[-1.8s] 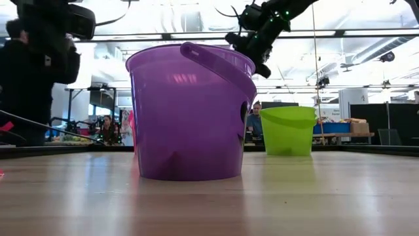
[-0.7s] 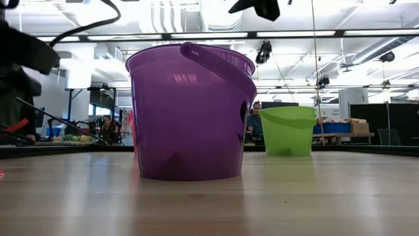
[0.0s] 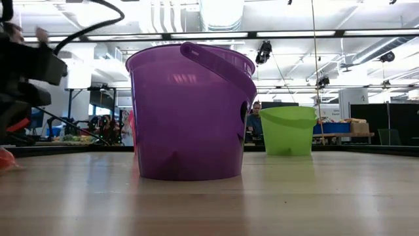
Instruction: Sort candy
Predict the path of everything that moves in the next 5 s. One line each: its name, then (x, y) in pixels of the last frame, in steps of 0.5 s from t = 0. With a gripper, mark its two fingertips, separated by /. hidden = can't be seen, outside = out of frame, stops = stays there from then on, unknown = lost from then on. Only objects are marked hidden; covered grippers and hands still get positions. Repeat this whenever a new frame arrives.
orange-red candy packet: (5, 159) (85, 36) hidden hidden hidden hidden hidden hidden hidden hidden hidden
robot's left gripper: outside (91, 43)/(91, 43) (140, 51)/(141, 51) (151, 91)/(151, 91) (151, 109)/(153, 108) (148, 104)/(154, 101) (155, 68)/(158, 63) (158, 43)/(160, 35) (146, 30)/(147, 20) (130, 28)/(131, 17) (130, 27)/(131, 17)
robot's right gripper: outside outside (229, 29)/(234, 33) (240, 47)/(244, 50) (243, 50)/(247, 52) (246, 51)/(249, 55) (264, 42)/(268, 49) (293, 26)/(302, 34) (375, 45)/(389, 52) outside outside

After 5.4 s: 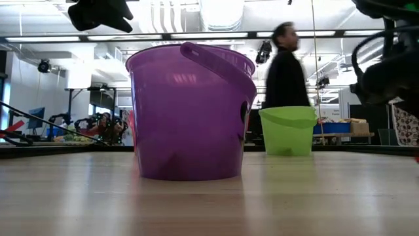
red candy bar: (418, 159) (330, 78) (238, 9) (205, 9) hidden hidden hidden hidden hidden hidden hidden
blue and white candy bar: hidden hidden hidden hidden hidden hidden hidden hidden (73, 12) (115, 6) (152, 1)
robot's left gripper: (130, 29)/(131, 19) (99, 26)/(95, 10) outside outside outside outside outside outside outside (125, 4)/(125, 4) outside
robot's right gripper: outside (298, 79)/(301, 81) outside outside outside/(209, 4) outside/(211, 8) outside/(213, 10) outside/(213, 11) outside outside outside

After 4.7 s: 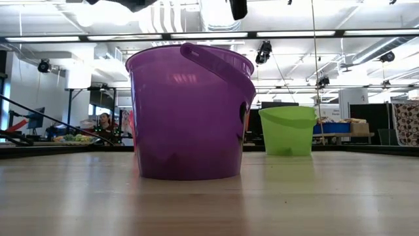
blue and white candy bar: (143, 2) (158, 3) (176, 16) (241, 63) (282, 99) hidden hidden hidden hidden hidden hidden
robot's left gripper: (141, 2)/(141, 2) outside (158, 1)/outside (141, 20)/(143, 10) (134, 28)/(137, 21) (124, 39)/(124, 32) (73, 64)/(67, 57) (80, 68)/(75, 63) (81, 68)/(77, 63) (85, 67)/(81, 62) (89, 67)/(85, 62)
robot's right gripper: outside outside outside (247, 60)/(247, 60) (280, 89)/(281, 89) (277, 91)/(283, 90) (272, 77)/(281, 80) (306, 50)/(316, 59) outside outside outside

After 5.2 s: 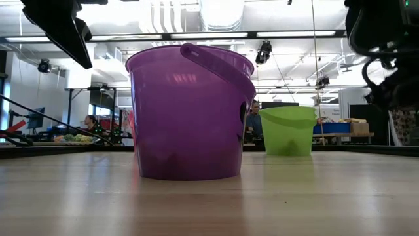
red candy packet: hidden hidden (238, 1) (206, 18) hidden hidden hidden hidden hidden hidden hidden
robot's left gripper: (89, 67)/(85, 62) (87, 67)/(84, 62) (80, 67)/(76, 61) (27, 58)/(15, 46) outside outside outside outside outside outside outside
robot's right gripper: outside (319, 57)/(319, 57) outside outside outside/(205, 7) outside/(207, 13) outside/(207, 13) outside/(206, 15) (196, 2)/(206, 19) (195, 6)/(205, 22) (195, 6)/(205, 22)

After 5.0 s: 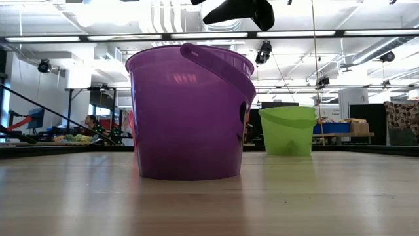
blue and white candy bar: hidden hidden (5, 106) (76, 58) (132, 20) hidden hidden (186, 22) (196, 30) (205, 45) (281, 97)
robot's left gripper: outside outside outside (67, 12)/(67, 12) (139, 28)/(139, 28) (150, 81)/(150, 81) (176, 42)/(176, 42) (182, 23)/(182, 23) (192, 26)/(192, 26) (189, 41)/(191, 38) (167, 67)/(170, 64)
robot's right gripper: (195, 6)/(205, 22) (195, 11)/(204, 26) (191, 9)/(200, 22) outside/(192, 4) outside (201, 6)/(205, 11) (200, 15)/(204, 20) (198, 11)/(205, 20) (192, 20)/(195, 25) (206, 41)/(206, 41) (277, 96)/(277, 96)

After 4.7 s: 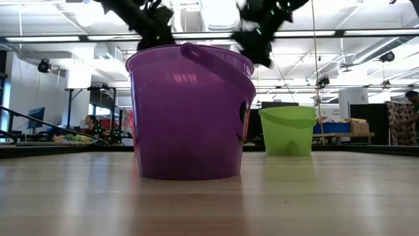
blue and white candy bar: hidden (281, 97) (278, 109) hidden hidden hidden hidden hidden hidden hidden hidden
blue and white candy bar: hidden hidden hidden hidden hidden hidden hidden hidden hidden (11, 152) (18, 55)
robot's left gripper: (177, 56)/(181, 53) (166, 68)/(169, 65) (149, 71)/(151, 65) (92, 57)/(90, 50) (37, 38)/(32, 31) outside outside outside outside outside (1, 37)/outside
robot's right gripper: (233, 72)/(234, 72) (275, 97)/(277, 98) (270, 91)/(277, 94) (257, 65)/(266, 71) (248, 42)/(258, 53) (255, 24)/(266, 37) (262, 13)/(272, 27) (268, 8)/(279, 22) (273, 10)/(284, 25) (274, 12)/(284, 26) (256, 8)/(265, 22)

